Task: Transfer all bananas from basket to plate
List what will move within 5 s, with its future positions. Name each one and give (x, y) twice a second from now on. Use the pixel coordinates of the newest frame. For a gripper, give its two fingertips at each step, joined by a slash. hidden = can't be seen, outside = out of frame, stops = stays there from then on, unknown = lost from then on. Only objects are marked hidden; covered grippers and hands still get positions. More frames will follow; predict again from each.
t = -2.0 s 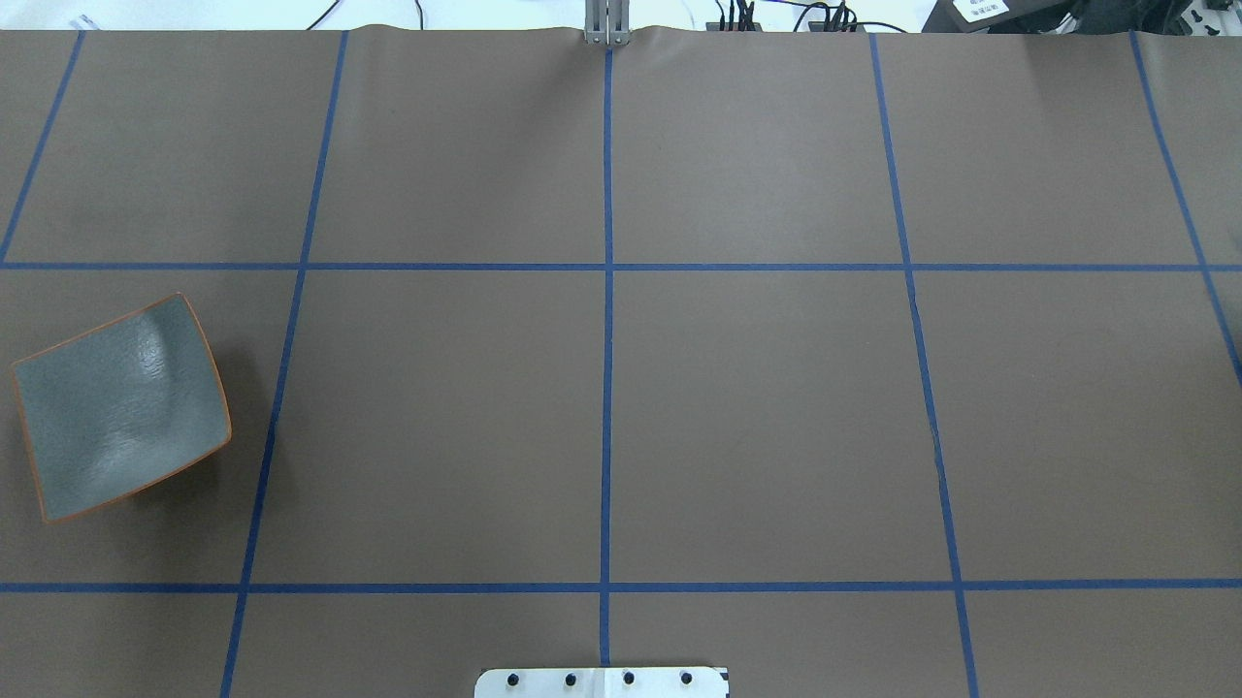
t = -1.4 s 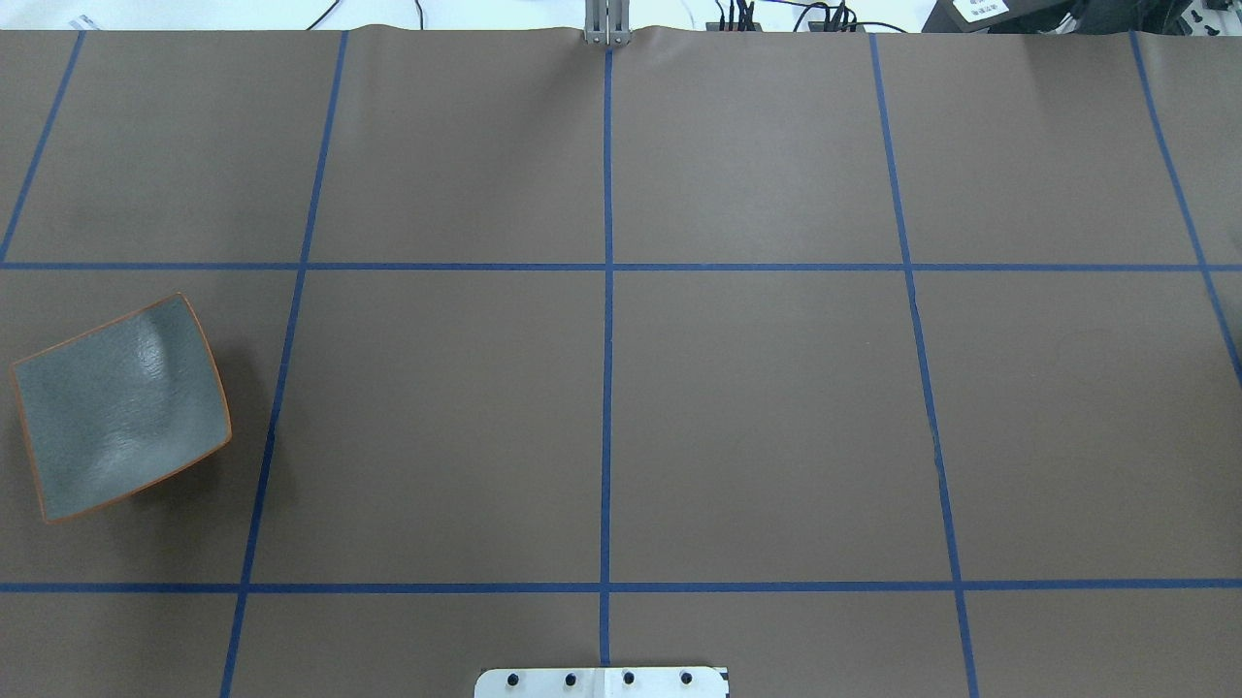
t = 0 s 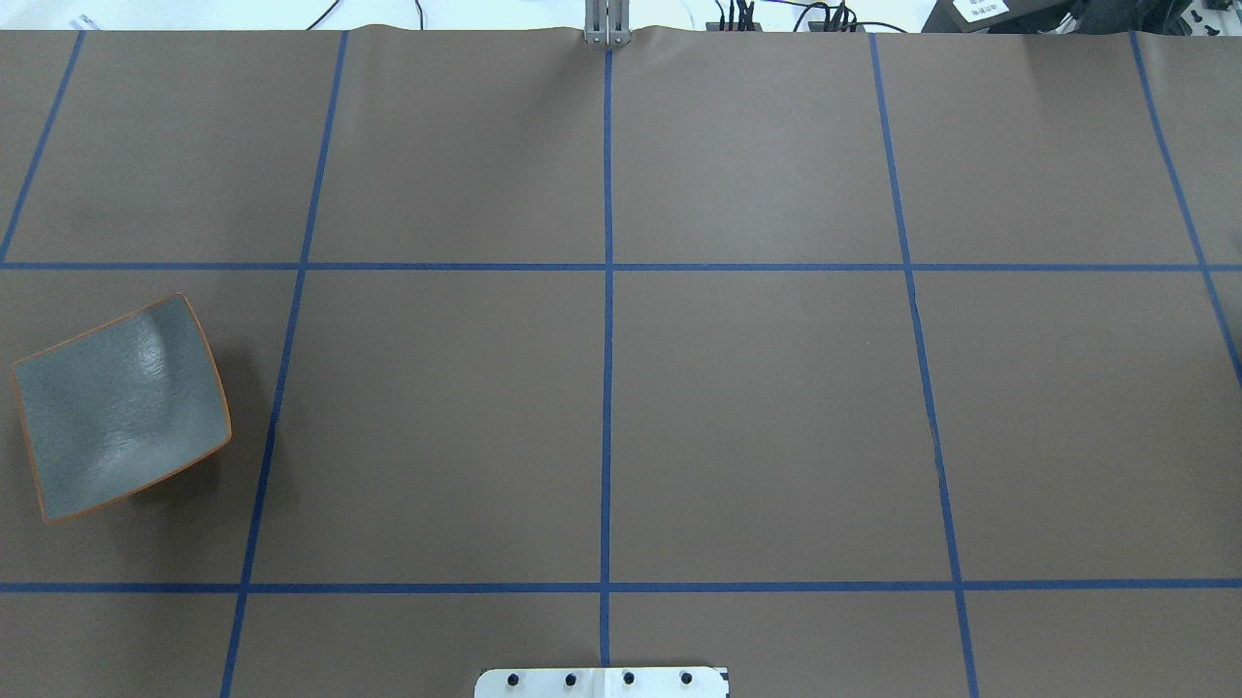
yellow banana: hidden hidden hidden hidden hidden hidden (823, 116) (781, 135) (725, 160) (669, 186) (656, 189)
robot's left gripper: outside outside outside outside outside outside (88, 141)/(157, 126) (298, 159)/(354, 125) (437, 174)/(475, 117) (537, 216)/(565, 148) (589, 230)/(610, 157)
robot's right gripper: outside outside outside outside outside (1089, 126)/(1119, 123) (867, 178)/(897, 179) (742, 227)/(775, 232) (690, 257)/(725, 262) (668, 268)/(703, 273) (660, 268)/(696, 273)

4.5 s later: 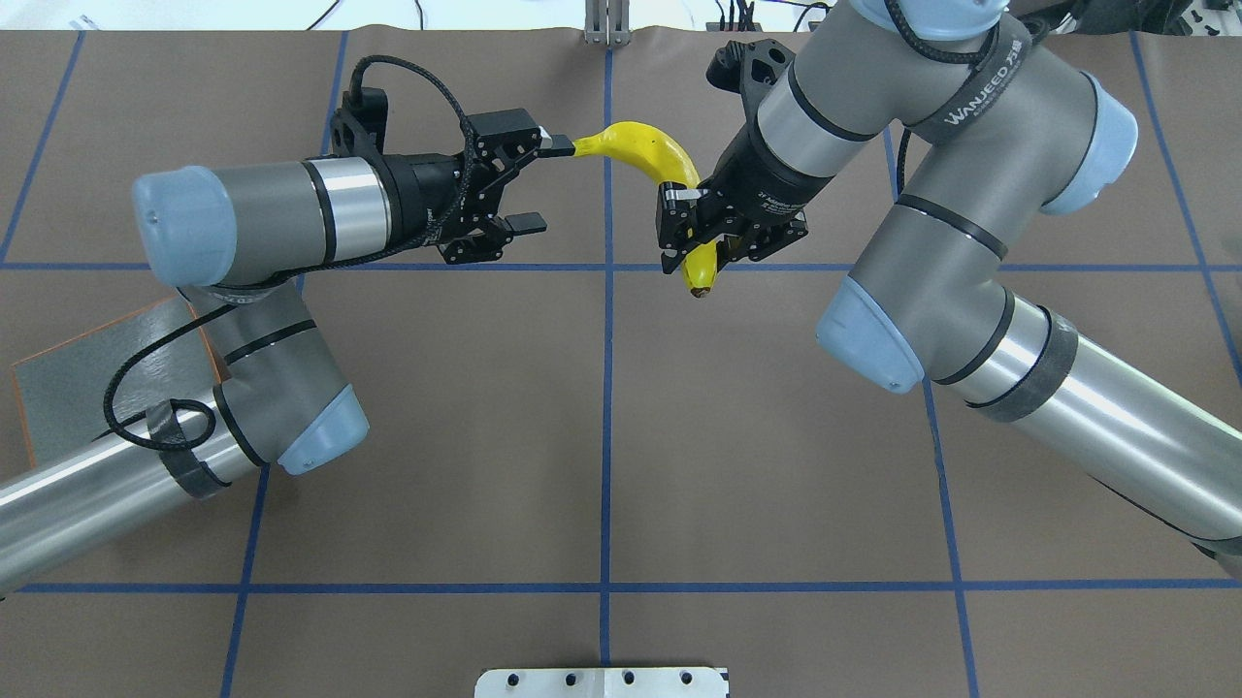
yellow banana: (664, 188) (656, 189) (650, 193) (649, 198) (649, 203) (650, 207) (653, 210) (657, 212) (659, 213) (660, 213) (624, 215)
robot's left gripper: (543, 217)/(569, 149) (594, 231)/(614, 158) (625, 238)/(643, 165) (635, 232)/(654, 160) (629, 224)/(648, 152) (629, 213)/(647, 139) (639, 205)/(656, 138) (645, 199)/(659, 143) (649, 189)/(659, 151) stops
robot's right gripper: (668, 268)/(703, 272) (659, 269)/(695, 273) (651, 274)/(687, 280) (648, 282)/(684, 287) (651, 288)/(687, 294) (651, 291)/(688, 297) (652, 291)/(689, 297) (655, 292)/(691, 298) (655, 292)/(692, 298) (639, 280)/(706, 295) (632, 262)/(716, 286)

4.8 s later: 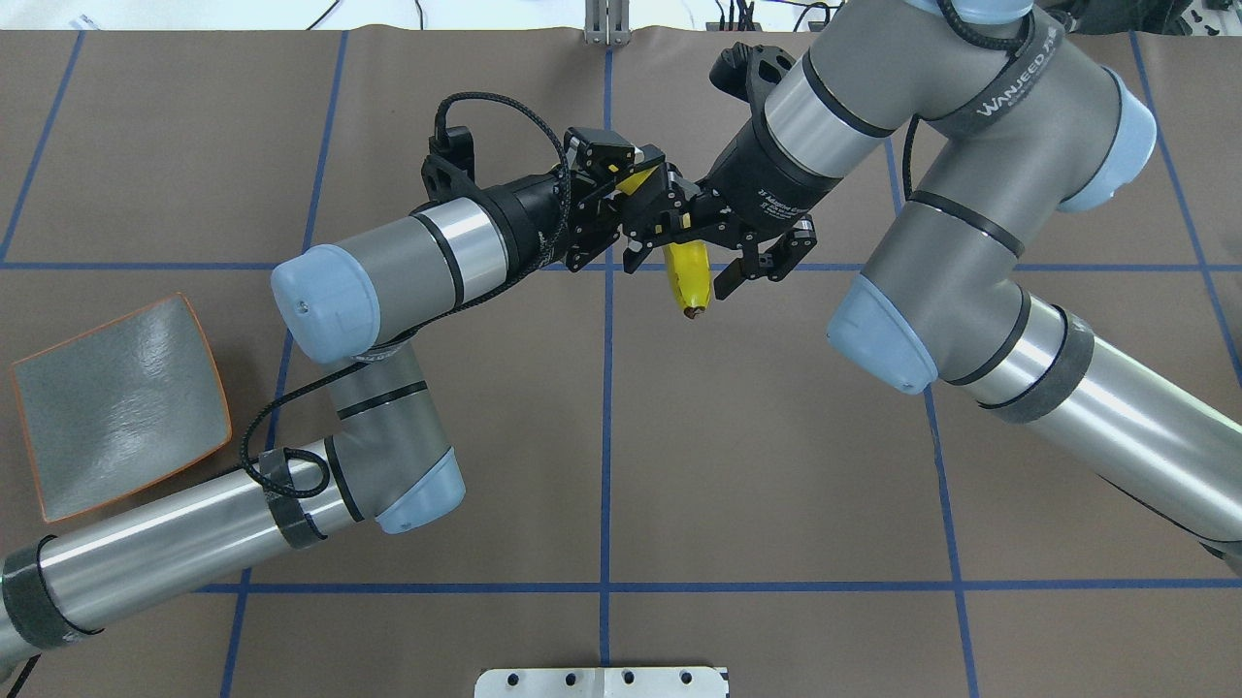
yellow banana: (660, 213) (552, 218) (445, 223) (269, 274) (71, 342) (79, 376) (115, 389) (126, 390) stops
robot's left gripper: (650, 189)/(657, 155) (618, 200)/(627, 168) (468, 200)/(482, 172) (256, 250)/(281, 227) (71, 316)/(107, 301) (68, 356)/(106, 344) (96, 355)/(137, 342) (38, 330)/(124, 313) outside outside outside
robot's right gripper: (631, 268)/(714, 292) (647, 233)/(731, 262) (779, 160)/(856, 193) (888, 154)/(961, 172) (954, 153)/(1026, 161) (974, 155)/(1045, 160) (980, 155)/(1050, 159) (1004, 152)/(1073, 152) (1092, 177)/(1159, 169) outside outside

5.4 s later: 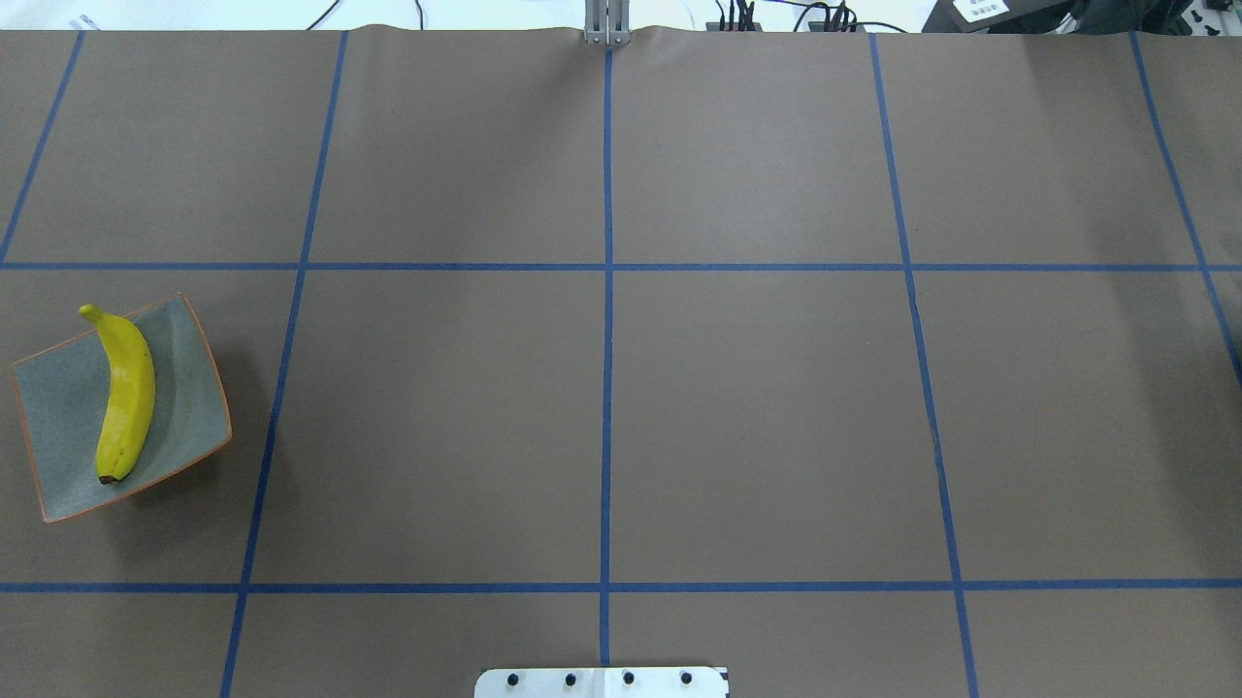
robot's left gripper: outside outside outside outside outside/(2, 235) stops

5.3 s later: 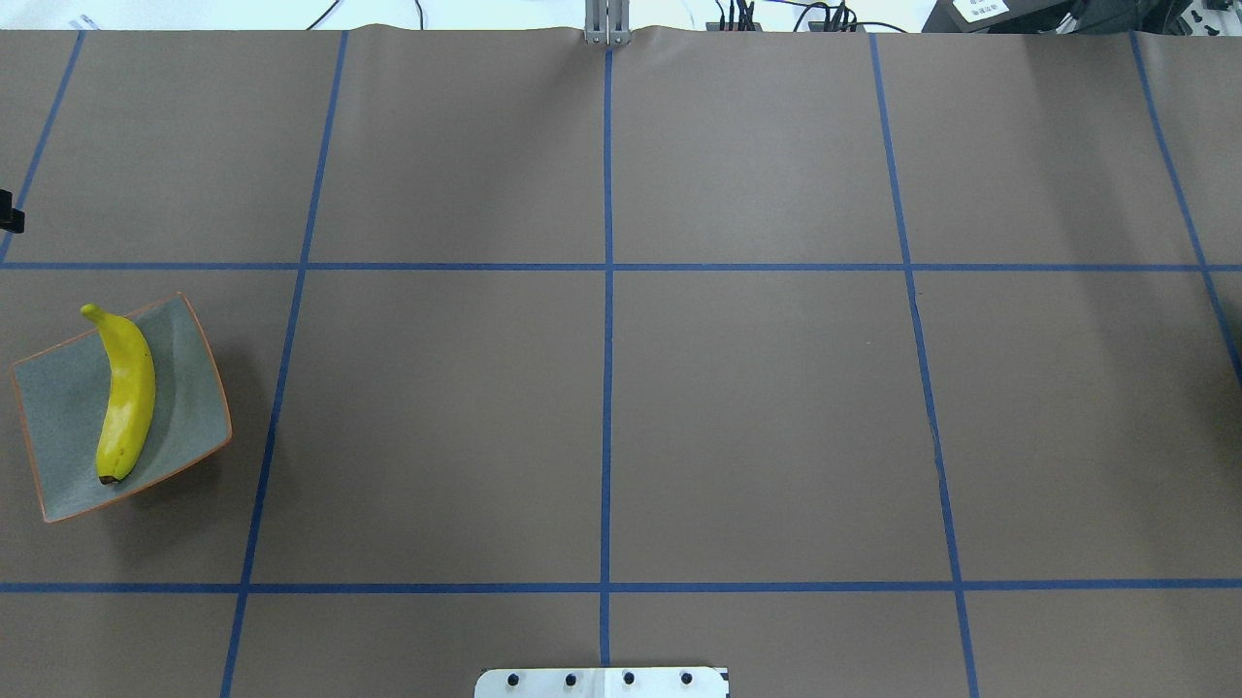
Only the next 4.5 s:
yellow banana: hidden (1069, 103) (919, 137) (787, 170) (670, 224) (629, 239) (618, 238) (613, 235) stops
robot's left gripper: outside/(17, 224) outside/(76, 177) (201, 194)/(276, 164) (360, 239)/(432, 197) (442, 271)/(515, 226) (483, 305)/(557, 264) (516, 337)/(591, 301) (548, 337)/(625, 300) (562, 331)/(640, 293) (570, 327)/(648, 288)
robot's right gripper: outside (1079, 103)/(1107, 101) (892, 135)/(919, 139) (769, 167)/(796, 169) (636, 225)/(666, 221) (602, 234)/(633, 230) (595, 231)/(626, 227) (586, 227)/(617, 222) stops

